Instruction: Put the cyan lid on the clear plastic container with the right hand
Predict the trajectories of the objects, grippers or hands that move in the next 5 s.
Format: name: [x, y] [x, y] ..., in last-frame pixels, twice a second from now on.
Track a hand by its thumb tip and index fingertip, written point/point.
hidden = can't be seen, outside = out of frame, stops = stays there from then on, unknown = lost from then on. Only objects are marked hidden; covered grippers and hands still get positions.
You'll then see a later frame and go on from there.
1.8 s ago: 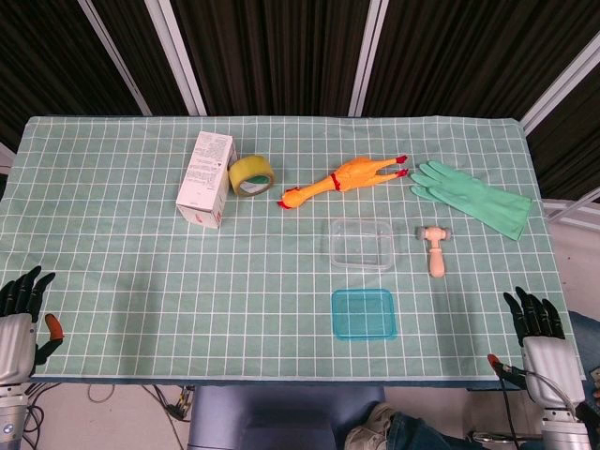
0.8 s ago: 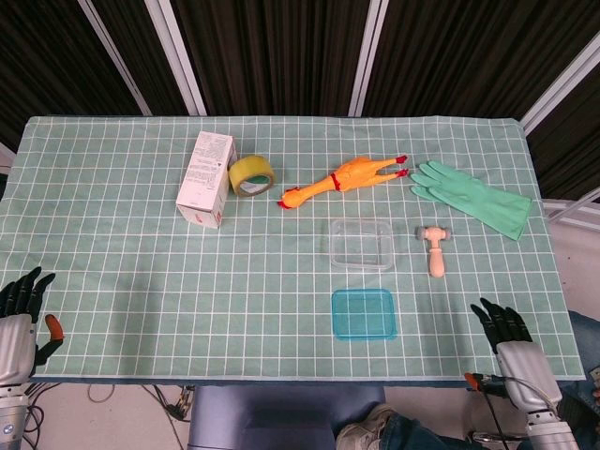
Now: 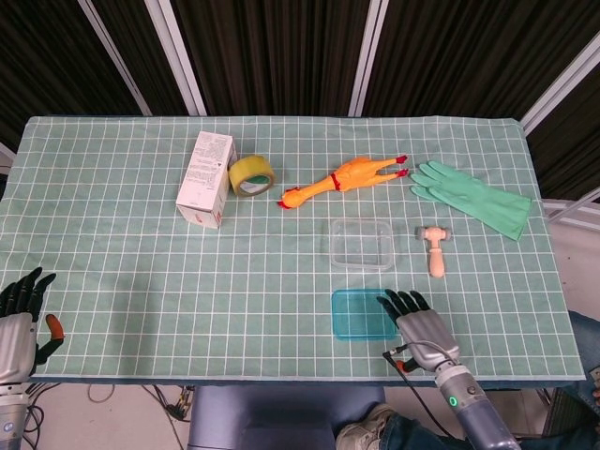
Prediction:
right robot hand: [398, 363]/[378, 298] [372, 350]/[353, 288] [368, 343]/[352, 281] [368, 343]/[352, 282] [368, 344]/[353, 284] [367, 344]/[351, 284] [365, 343]/[350, 283] [365, 343]/[349, 282] stops

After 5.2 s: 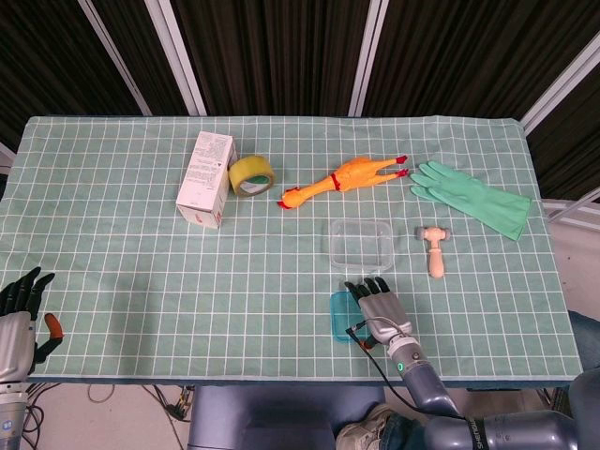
cyan lid: [362, 316] [361, 316] [358, 315] [360, 313] [367, 316] [382, 289] [393, 242] [377, 236] [367, 239] stops
right robot hand: [362, 344]/[345, 283] [361, 344]/[343, 283] [356, 344]/[342, 282] [359, 343]/[345, 280] [367, 347]/[352, 281] [380, 319]/[367, 251] [388, 270]/[379, 204] [373, 261]/[363, 199] [364, 263]/[353, 204] stops

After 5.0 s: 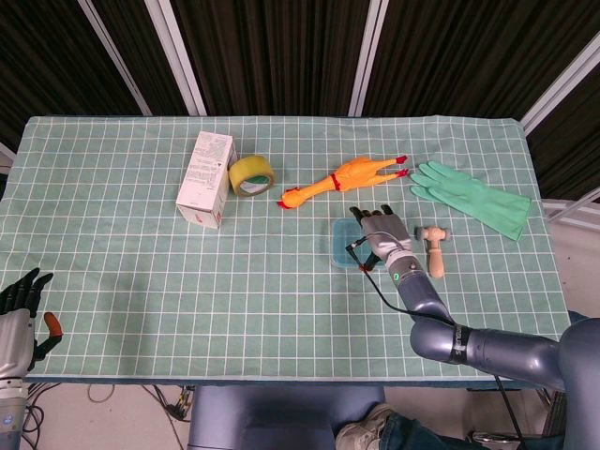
right robot hand: [361, 267]/[351, 208] [359, 267]/[349, 208] [358, 267]/[348, 208] [357, 267]/[347, 209] [357, 267]/[346, 209] [357, 267]/[347, 209] [358, 266]/[348, 210] [360, 261]/[351, 207] [361, 261]/[351, 208] [359, 252]/[349, 203] [361, 238]/[360, 232]

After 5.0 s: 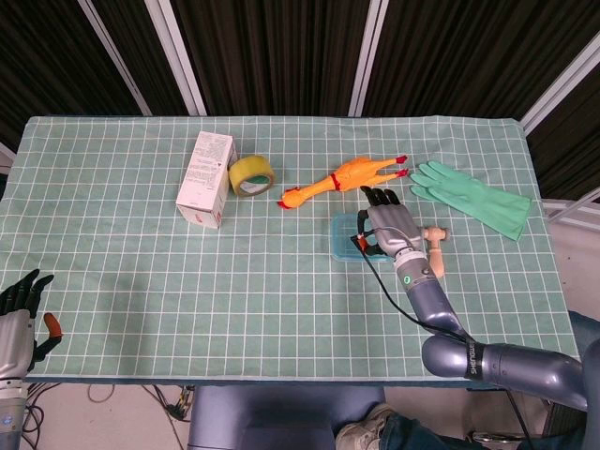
right robot hand: [361, 238]/[360, 232] [369, 245]/[369, 236] [377, 249]/[376, 241] [381, 251]/[380, 244] [379, 252]/[378, 245] [375, 248]/[374, 241] [358, 243]/[357, 236] [339, 239]/[339, 232] [364, 218]/[364, 213] [374, 215]/[373, 210] [374, 216]/[374, 211]

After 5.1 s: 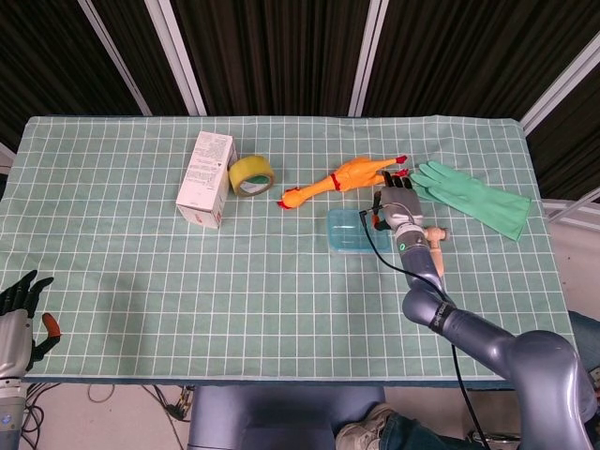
right robot hand: [374, 217]/[374, 211] [365, 220]/[364, 215] [352, 245]/[350, 238] [342, 254]/[341, 247] [339, 257]/[337, 251] [338, 255]/[336, 249] [346, 235]/[345, 228] [347, 217]/[347, 211] [342, 216]/[342, 210] stops

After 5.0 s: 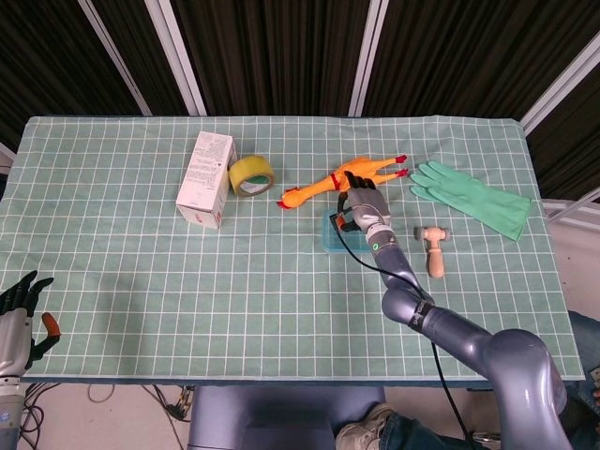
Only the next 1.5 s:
right robot hand: [339, 218]/[339, 213] [338, 218]/[339, 213] [342, 219]/[341, 204] [356, 219]/[352, 167]

